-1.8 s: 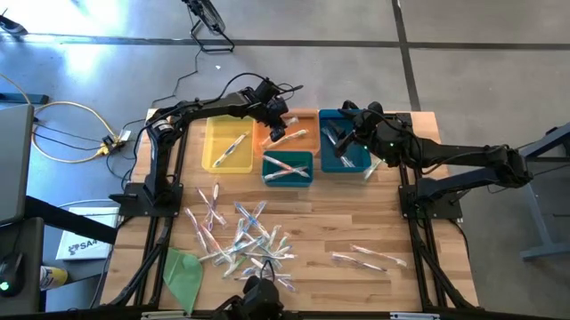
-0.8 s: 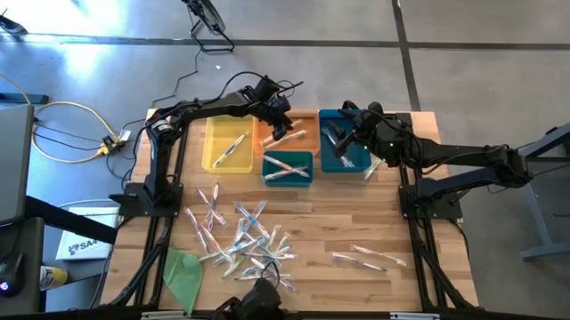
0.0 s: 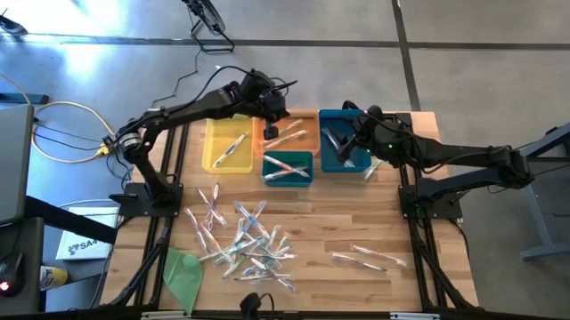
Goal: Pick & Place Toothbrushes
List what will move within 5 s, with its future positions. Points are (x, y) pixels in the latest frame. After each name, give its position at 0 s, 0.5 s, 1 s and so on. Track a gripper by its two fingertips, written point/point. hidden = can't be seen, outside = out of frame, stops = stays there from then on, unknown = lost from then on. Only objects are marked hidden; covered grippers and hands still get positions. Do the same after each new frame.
robot's left gripper: (289, 115)/(289, 115) (292, 122)/(292, 122) (271, 129)/(271, 129) (238, 131)/(238, 131) (240, 144)/(240, 144) (254, 164)/(254, 164) (254, 166)/(254, 166) stops
robot's right gripper: (330, 128)/(338, 118) (334, 130)/(343, 120) (334, 132)/(342, 121) (334, 133)/(342, 123) (329, 142)/(336, 132) (331, 181)/(335, 170) (338, 208)/(340, 197) (335, 206)/(335, 203) (335, 205)/(335, 205) (354, 209)/(354, 209) (370, 226)/(370, 226)

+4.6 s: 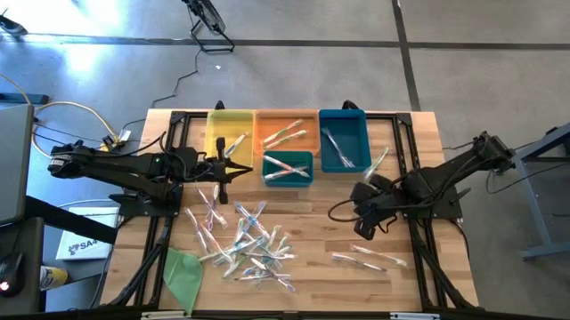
wrapped orange toothbrush: (379, 255) (379, 255) (379, 255) (379, 255) (379, 255) (379, 255) (379, 254) (377, 253) (375, 253) (363, 246) (347, 239)
robot's right gripper: (356, 212)/(356, 212) (372, 229)/(372, 229) (386, 244)/(386, 244) (391, 257)/(393, 249) (388, 263)/(390, 253) (385, 259)/(387, 251) (385, 260)/(387, 253) (386, 257)/(386, 256) (386, 259)/(386, 259) (371, 248)/(371, 248) (354, 244)/(354, 244)

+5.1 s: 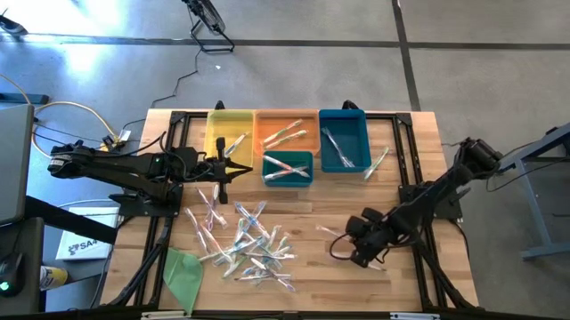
wrapped orange toothbrush: (344, 237) (321, 215) (308, 197) (299, 180) (289, 163) (288, 164) (287, 166) stops
robot's right gripper: (351, 242)/(351, 242) (327, 220)/(328, 220) (306, 190)/(306, 190) (298, 165)/(298, 164) (292, 163)/(292, 163) (293, 165)/(293, 165) (296, 171)/(296, 171) (295, 173)/(296, 170) (290, 165)/(292, 161) (289, 170)/(290, 166) (285, 174)/(287, 170)

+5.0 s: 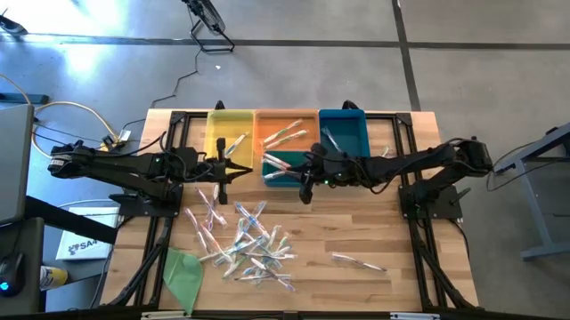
robot's right gripper: (285, 174)/(287, 170) (289, 184)/(290, 181) (314, 181)/(316, 177) (343, 209)/(344, 205) (366, 228)/(368, 224) (376, 250)/(378, 246) (384, 270)/(385, 266) (374, 278)/(378, 266) (371, 271)/(374, 262) stops

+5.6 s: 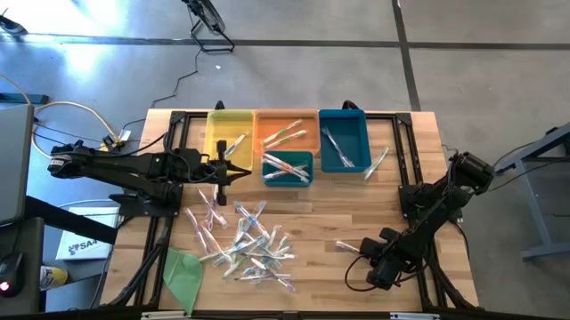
wrapped purple toothbrush: (362, 252) (361, 257) (349, 241) (331, 209) (322, 181) (323, 151) (332, 129) (340, 123) (338, 135) (338, 141) (339, 142)
robot's right gripper: (374, 264)/(374, 263) (374, 267)/(374, 266) (360, 253)/(361, 253) (340, 221)/(340, 221) (328, 194)/(328, 193) (327, 162)/(327, 161) (335, 139)/(336, 139) (342, 134)/(342, 134) (342, 144)/(343, 143) (348, 150)/(349, 149) (348, 150)/(349, 149)

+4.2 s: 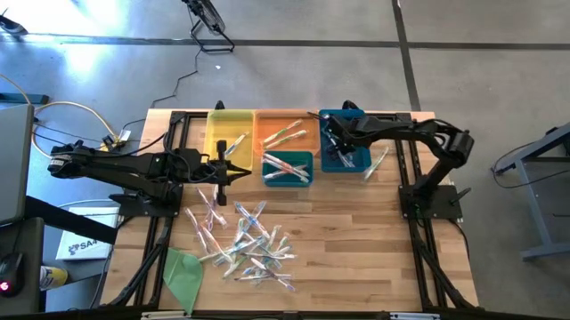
robot's left gripper: (252, 173)/(252, 173) (252, 173)/(252, 173) (252, 173)/(252, 173) (252, 173)/(252, 173) (252, 173)/(252, 173) (252, 173)/(252, 173) (252, 173)/(252, 173) (252, 170)/(252, 170) (251, 166)/(251, 166) (244, 147)/(244, 147) (244, 146)/(244, 146)
robot's right gripper: (343, 147)/(344, 146) (348, 150)/(349, 149) (347, 150)/(350, 149) (346, 150)/(349, 148) (344, 146)/(344, 146) (335, 152)/(335, 152) (340, 149)/(340, 149) (349, 137)/(349, 137) (349, 136)/(349, 136) (347, 139)/(347, 139) (363, 135)/(364, 135)

